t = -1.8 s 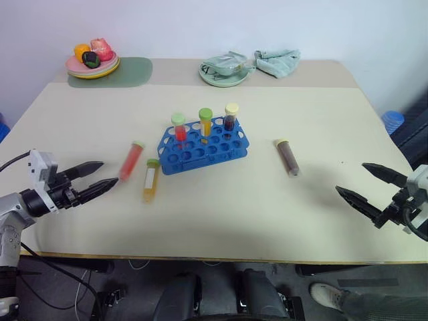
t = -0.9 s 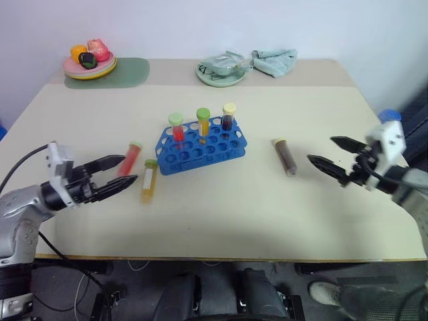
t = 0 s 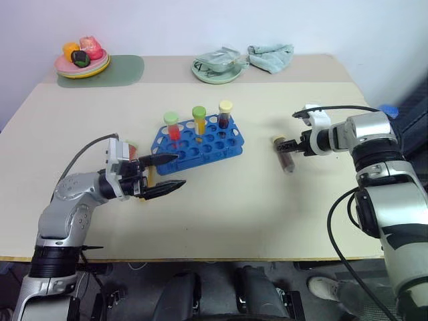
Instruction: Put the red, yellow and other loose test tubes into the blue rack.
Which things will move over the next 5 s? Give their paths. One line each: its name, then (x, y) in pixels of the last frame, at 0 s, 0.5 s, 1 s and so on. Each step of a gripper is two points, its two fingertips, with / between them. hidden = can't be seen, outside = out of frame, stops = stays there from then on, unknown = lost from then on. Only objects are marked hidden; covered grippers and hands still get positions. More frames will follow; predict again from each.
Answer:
brown test tube with cream cap: (284, 154) (281, 153) (275, 135) (263, 114) (245, 110) (227, 116) (222, 121) (223, 122) (223, 123) (224, 129) (227, 135)
red test tube with pale green cap: (125, 162) (120, 165) (119, 165) (120, 165) (118, 166) (116, 167) (116, 167) (116, 167) (117, 167) stops
left gripper: (179, 156)/(187, 181) (186, 159)/(193, 185) (185, 159)/(194, 182) (174, 151)/(187, 169) (166, 146)/(181, 162) (162, 147)/(178, 163) (160, 150)/(175, 166) (156, 152)/(173, 168) (154, 151)/(171, 167) (154, 150)/(171, 165) (147, 144)/(164, 155)
right gripper: (276, 148)/(284, 144) (270, 147)/(280, 142) (263, 129)/(276, 124) (254, 106)/(268, 101) (236, 100)/(251, 97) (218, 105)/(234, 103) (214, 110)/(229, 107) (214, 111)/(229, 109) (215, 112)/(230, 110) (214, 117)/(234, 110) (225, 130)/(245, 114)

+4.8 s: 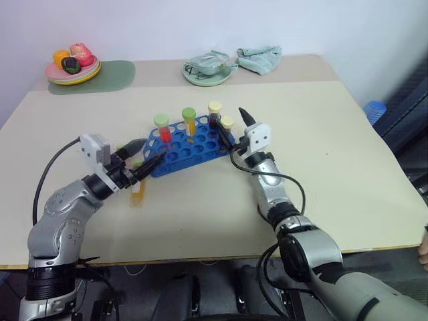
brown test tube with cream cap: (225, 135) (231, 135) (236, 134) stops
yellow test tube with green cap: (138, 185) (143, 183) (147, 181) (146, 180) (148, 170) (172, 146) (195, 122) (210, 131) (215, 137) (213, 141) (214, 141)
red test tube with pale green cap: (118, 167) (123, 164) (128, 161) (130, 160) stops
left gripper: (147, 139)/(167, 152) (146, 152)/(160, 160) (145, 164)/(153, 169) (144, 167)/(150, 171) (149, 157)/(158, 163) (169, 133)/(182, 139) (190, 109)/(205, 116) (206, 119)/(219, 125) (211, 124)/(226, 131) (190, 109)/(214, 121) (123, 97)/(145, 95)
right gripper: (216, 120)/(239, 107) (239, 146)/(255, 124) (263, 172)/(272, 142) (274, 181)/(281, 147) (275, 179)/(284, 146) (278, 174)/(289, 143) (280, 169)/(294, 139) (289, 171)/(306, 141) (295, 173)/(313, 144) (292, 174)/(310, 145) (279, 170)/(294, 142)

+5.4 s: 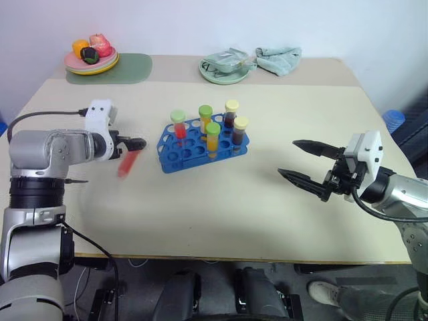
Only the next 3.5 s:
red test tube with pale green cap: (130, 159) (130, 158) (140, 155) (162, 146) (185, 138) (189, 140) (186, 146) (185, 147)
left gripper: (140, 141)/(146, 144) (131, 144)/(142, 148) (137, 141)/(150, 146) (160, 132)/(174, 137) (183, 123)/(198, 129) (186, 126)/(200, 131) (180, 133)/(205, 143) (155, 145)/(179, 161)
right gripper: (278, 169)/(292, 142) (278, 171)/(293, 144) (280, 172)/(296, 144) (285, 170)/(303, 142) (290, 168)/(309, 140) (291, 167)/(310, 139) (291, 164)/(310, 136) (288, 177)/(306, 153)

